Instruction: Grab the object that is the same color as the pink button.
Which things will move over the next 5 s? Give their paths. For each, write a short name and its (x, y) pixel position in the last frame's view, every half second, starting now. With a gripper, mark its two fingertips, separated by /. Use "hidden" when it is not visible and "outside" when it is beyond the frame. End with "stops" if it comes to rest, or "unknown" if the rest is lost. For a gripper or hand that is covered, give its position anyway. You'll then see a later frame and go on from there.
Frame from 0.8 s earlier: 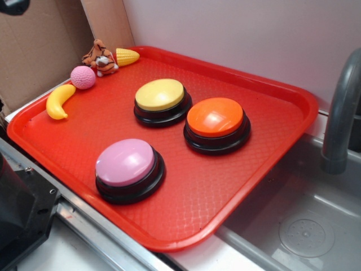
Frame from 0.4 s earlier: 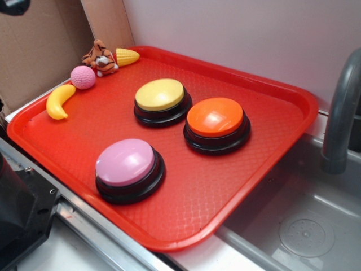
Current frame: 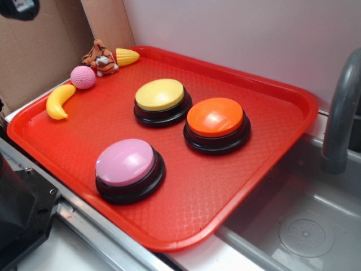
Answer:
pink golf ball: (83, 77) (83, 77) (83, 77) (83, 77) (83, 77) (83, 77) (83, 77) (83, 78) (80, 74) (82, 55) (83, 43)
robot's right gripper: outside/(29, 16) (15, 14)/(51, 16) (26, 24)/(66, 25) (49, 40)/(89, 40) (67, 61)/(104, 61) (66, 71)/(101, 73) (67, 79)/(101, 81) (73, 79)/(97, 81) (71, 72)/(92, 75) (76, 53)/(97, 54) (74, 50)/(96, 50)

